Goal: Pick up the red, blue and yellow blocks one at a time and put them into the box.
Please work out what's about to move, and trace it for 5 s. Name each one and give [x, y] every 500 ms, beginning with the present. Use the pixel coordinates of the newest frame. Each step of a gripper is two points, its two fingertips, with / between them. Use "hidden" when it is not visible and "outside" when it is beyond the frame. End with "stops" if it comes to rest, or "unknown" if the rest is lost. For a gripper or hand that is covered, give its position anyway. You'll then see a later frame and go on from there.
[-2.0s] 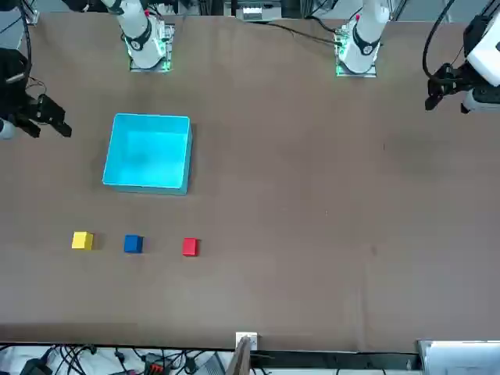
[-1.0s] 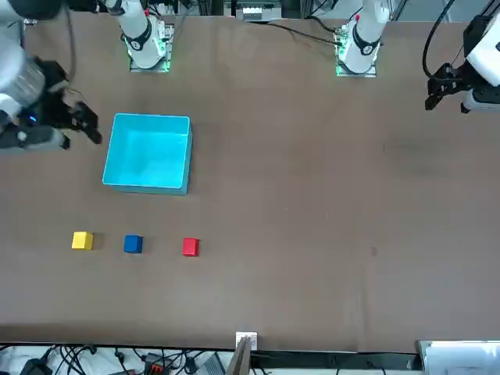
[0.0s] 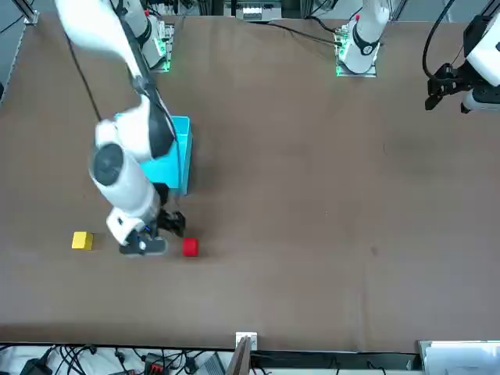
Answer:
red block: [191, 247] [191, 247] [191, 247] [191, 247] [191, 247] [191, 247] [186, 238] [178, 221] [173, 193] [168, 165] [167, 152]
left gripper: [182, 235]/[159, 237] [200, 246]/[178, 248] [205, 248]/[182, 250] [204, 248]/[181, 250] [203, 248]/[182, 249] [202, 248]/[182, 249] [196, 240]/[178, 240] [187, 223]/[170, 222] [182, 195]/[165, 193] [176, 168]/[160, 164] [175, 155]/[159, 150]

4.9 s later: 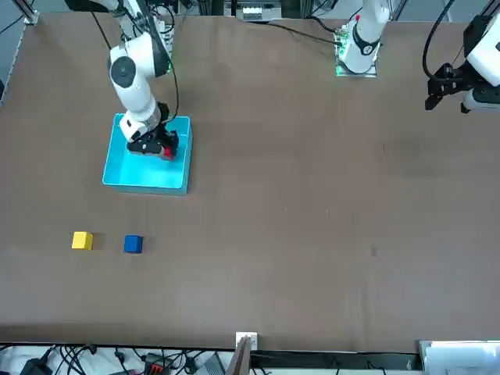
left gripper: [174, 155]/[159, 150] [177, 155]/[162, 150] [180, 156]/[166, 151] [182, 156]/[165, 150] [175, 158]/[155, 152] [157, 182]/[135, 178] [152, 217]/[129, 215] [145, 233]/[121, 233] [142, 241]/[120, 241] [141, 245]/[120, 245] [142, 246]/[125, 245]

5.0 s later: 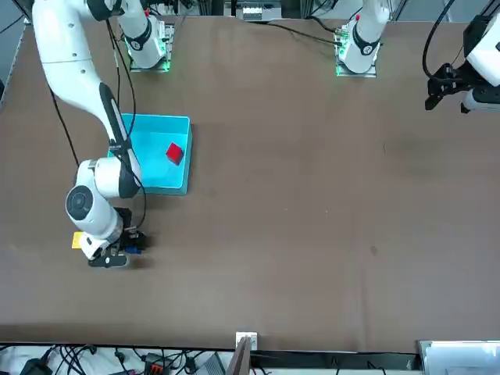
blue block: [134, 244] [134, 243] [139, 207] [146, 177] [156, 169] [164, 168] [168, 170] [169, 175] stops
left gripper: [142, 246]/[125, 245] [142, 245]/[125, 244] [148, 210]/[130, 208] [155, 180]/[137, 176] [163, 174]/[148, 166] [171, 172]/[157, 164] [176, 173]/[161, 165] [176, 171]/[157, 163] [163, 166]/[143, 160] [136, 175]/[113, 170] [115, 204]/[90, 204]

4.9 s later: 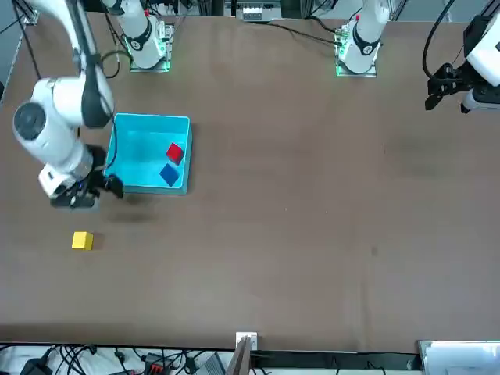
yellow block: [83, 241] [83, 241] [83, 241] [83, 241] [83, 241] [81, 241] [80, 241] [82, 220] [89, 195] [111, 179] [132, 163]
left gripper: [121, 197]/[95, 196] [98, 224]/[73, 226] [94, 234]/[70, 235] [91, 239]/[68, 240] [90, 243]/[68, 243] [90, 243]/[71, 242] [89, 243]/[70, 242] [91, 222]/[71, 221] [99, 197]/[78, 195] [120, 181]/[101, 178] [141, 166]/[123, 162]

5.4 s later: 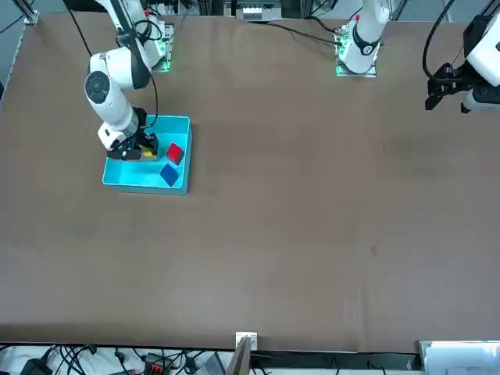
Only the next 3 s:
yellow block: [148, 151] [151, 156] [152, 162] stops
left gripper: [156, 154]/[140, 149] [158, 155]/[140, 150] [152, 155]/[132, 150] [136, 149]/[112, 145] [118, 141]/[90, 141] [92, 131]/[60, 134] [76, 125]/[43, 127]

